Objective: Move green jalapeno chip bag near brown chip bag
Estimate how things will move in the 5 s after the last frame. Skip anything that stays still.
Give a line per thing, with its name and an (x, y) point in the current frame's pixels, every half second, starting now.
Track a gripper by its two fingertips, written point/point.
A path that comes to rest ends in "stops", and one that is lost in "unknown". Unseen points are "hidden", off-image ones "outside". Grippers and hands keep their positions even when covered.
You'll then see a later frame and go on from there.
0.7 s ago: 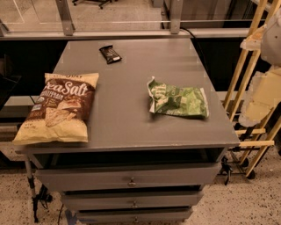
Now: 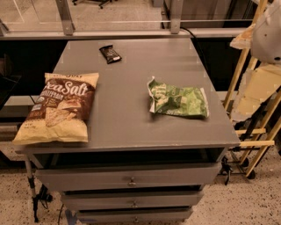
green jalapeno chip bag: (177, 100) (177, 100) (177, 100) (177, 100) (177, 100) (176, 101) (175, 103) (175, 97) (174, 91) (171, 79) (168, 71)
robot gripper: (231, 44)/(236, 120) (209, 50)/(216, 115) (195, 59)/(202, 116) (187, 69)/(193, 120) (183, 75)/(188, 124) (182, 85)/(186, 122) (181, 94)/(184, 119) (181, 91)/(184, 109) (181, 88)/(183, 99) (179, 79)/(181, 85) (177, 70)/(178, 76)

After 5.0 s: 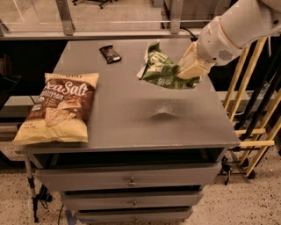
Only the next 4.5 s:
green jalapeno chip bag: (168, 71) (150, 71) (127, 76) (101, 82) (92, 83) (91, 83) (98, 87) (104, 92) stops
robot gripper: (177, 70)/(178, 76) (160, 70)/(161, 76) (136, 73)/(138, 79) (109, 76)/(112, 83) (99, 77)/(103, 84) (99, 77)/(102, 84) (95, 71)/(107, 91) (93, 62)/(114, 99) (94, 53)/(121, 101) (105, 47)/(130, 98)

